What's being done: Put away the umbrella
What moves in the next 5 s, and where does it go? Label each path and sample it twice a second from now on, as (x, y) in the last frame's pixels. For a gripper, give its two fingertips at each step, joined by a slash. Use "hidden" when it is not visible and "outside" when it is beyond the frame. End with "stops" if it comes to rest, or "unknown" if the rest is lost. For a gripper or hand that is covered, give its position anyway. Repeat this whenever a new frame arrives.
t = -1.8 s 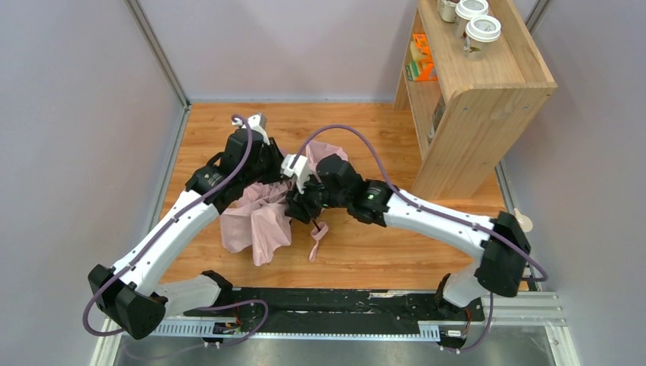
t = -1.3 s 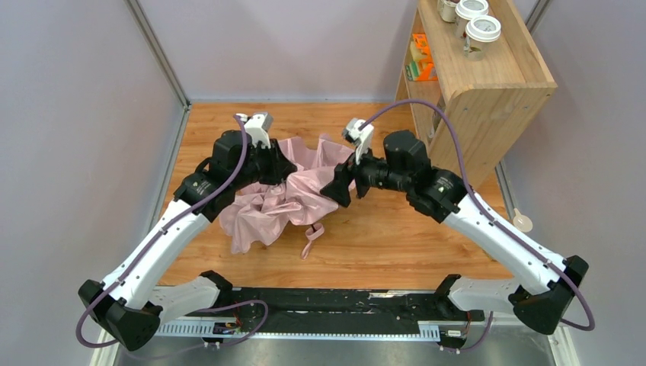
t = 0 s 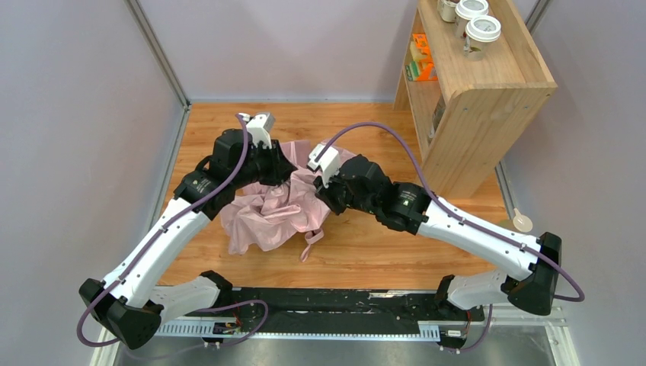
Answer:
pink folding umbrella: (286, 198) (303, 194) (306, 196) (296, 198) (289, 198) (290, 195) (283, 196) (272, 199) (258, 208) (265, 213) (263, 217)
robot's left gripper: (293, 168)/(296, 169) (307, 165)/(309, 165) (313, 170)/(316, 170) (303, 166)/(306, 167) (304, 167)/(307, 167) (307, 165)/(309, 165) (313, 170)/(314, 171) (321, 169)/(321, 170) (311, 155)/(314, 156) (273, 198)/(280, 199) (249, 196)/(258, 197)
robot's right gripper: (317, 194)/(318, 193) (290, 227)/(290, 226) (290, 230)/(293, 221) (308, 205)/(325, 180) (292, 199)/(312, 176) (289, 191)/(309, 171) (301, 194)/(312, 174) (293, 201)/(296, 182) (302, 185)/(319, 170) (307, 230)/(325, 225) (268, 229)/(287, 221)

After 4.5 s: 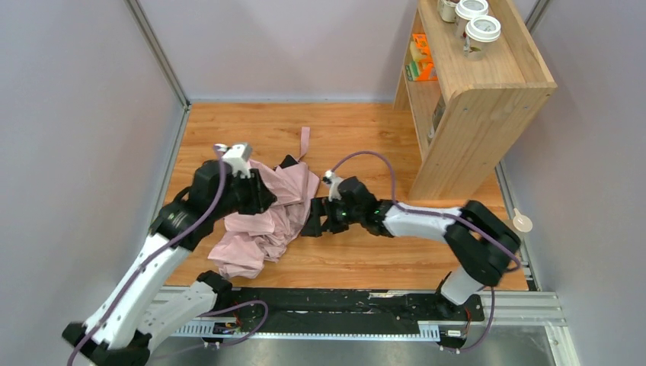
pink folding umbrella: (265, 213) (263, 217) (270, 214) (303, 193) (313, 207) (321, 198) (318, 198) (297, 197) (293, 199) (292, 198) (302, 188)
robot's left gripper: (269, 197)/(276, 197) (249, 196)/(258, 197) (245, 197)/(254, 199) (253, 196)/(262, 196) (247, 190)/(262, 188) (261, 183)/(271, 179) (288, 215)/(290, 215) (315, 248)/(321, 247) (255, 192)/(268, 193) (258, 183)/(274, 182) (273, 178)/(293, 179)
robot's right gripper: (301, 233)/(320, 228) (266, 231)/(286, 222) (276, 245)/(287, 234) (326, 211)/(328, 210) (331, 222)/(335, 207) (365, 206)/(391, 190) (343, 251)/(343, 251) (352, 181)/(357, 180) (329, 218)/(349, 212) (318, 215)/(320, 214) (331, 193)/(331, 193)

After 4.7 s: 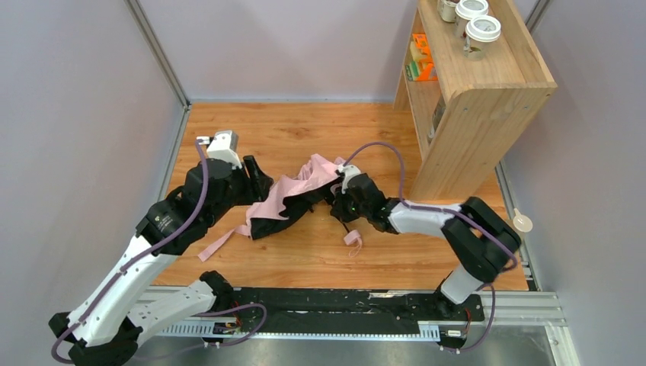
pink folding umbrella: (297, 196) (307, 179) (318, 163) (320, 166) (319, 168) (313, 210) (310, 216) (314, 217) (313, 224) (310, 228) (307, 230)
robot's left gripper: (256, 180)/(273, 178) (293, 161)/(311, 164) (302, 171)/(309, 172) (269, 192)/(269, 192) (287, 199)/(287, 199) (290, 209)/(290, 209) (290, 223)/(290, 223) (292, 226)/(292, 226) (287, 236)/(287, 236) stops
robot's right gripper: (331, 211)/(332, 211) (335, 186)/(335, 185) (338, 182)/(338, 182) (344, 184)/(344, 184) (329, 194)/(329, 194) (337, 225)/(337, 225) (338, 229)/(355, 225) (324, 192)/(349, 186) (318, 214)/(341, 206) (311, 215)/(333, 208) (306, 228)/(329, 215)

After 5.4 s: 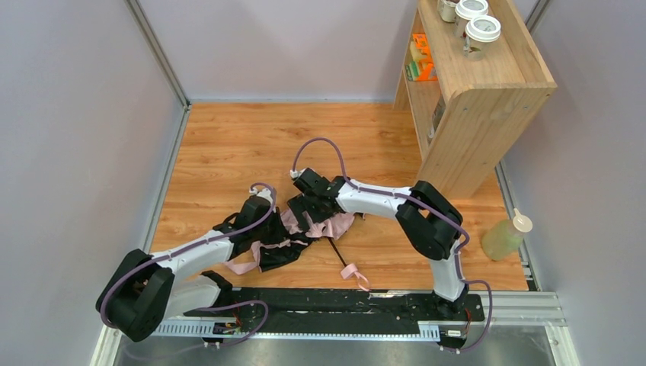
pink folding umbrella: (306, 231) (307, 229) (313, 227) (321, 220) (329, 176) (353, 92) (341, 151) (332, 185) (328, 191) stops
robot's left gripper: (289, 235)/(289, 235) (290, 233)/(290, 233) (289, 232)/(293, 232) (311, 203)/(316, 204) (285, 208)/(289, 208) (246, 195)/(259, 195) (246, 213)/(257, 212) (265, 225)/(273, 220) (276, 223)/(283, 209) (289, 199)/(293, 185) (296, 200)/(301, 185)
robot's right gripper: (308, 230)/(331, 216) (314, 217)/(316, 216) (327, 227)/(330, 225) (332, 209)/(335, 207) (333, 179)/(337, 175) (350, 78)/(355, 74) (329, 184)/(329, 180) (315, 211)/(316, 207) stops

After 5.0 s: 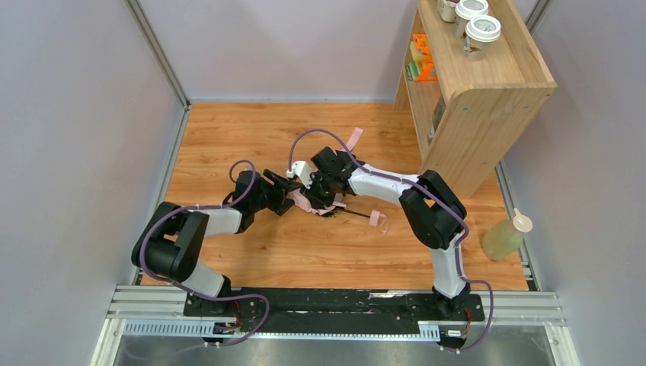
pink folding umbrella: (327, 192) (324, 193) (319, 197) (317, 199) (317, 199) (317, 200) (318, 201) (322, 203) (325, 201) (323, 202) (318, 203)
robot's left gripper: (296, 200)/(301, 185) (298, 196)/(301, 192) (286, 206)/(294, 192) (286, 217)/(290, 198) (288, 213)/(293, 196) (289, 208)/(294, 193) (292, 206)/(294, 199) (291, 207)/(294, 200) (295, 212)/(299, 205) (294, 213)/(298, 206) (279, 212)/(288, 198)
robot's right gripper: (314, 209)/(316, 205) (315, 207)/(316, 203) (305, 217)/(307, 214) (305, 217)/(306, 214) (305, 217)/(306, 214) (305, 217)/(306, 214) (304, 217)/(309, 211) (309, 218)/(323, 193) (304, 229)/(315, 204) (304, 220)/(310, 210) (297, 222)/(302, 214)

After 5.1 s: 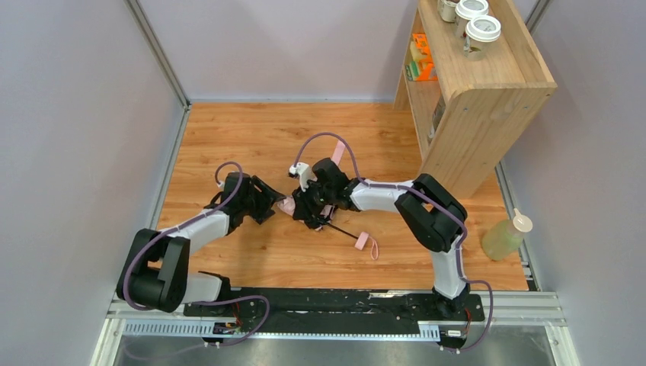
robot's left gripper: (274, 210)/(283, 196) (277, 213)/(284, 199) (290, 212)/(293, 196) (296, 206)/(299, 191) (297, 201)/(298, 199) (296, 204)/(298, 199) (295, 206)/(297, 200) (293, 207)/(296, 201) (285, 206)/(293, 192) (281, 204)/(288, 190) (295, 204)/(299, 189)
robot's right gripper: (297, 220)/(302, 214) (298, 215)/(302, 213) (299, 213)/(302, 212) (300, 211)/(303, 210) (301, 209)/(304, 207) (307, 227)/(323, 207) (298, 216)/(311, 195) (301, 214)/(307, 206) (300, 214)/(307, 207) (302, 210)/(307, 206) (303, 208)/(308, 206)

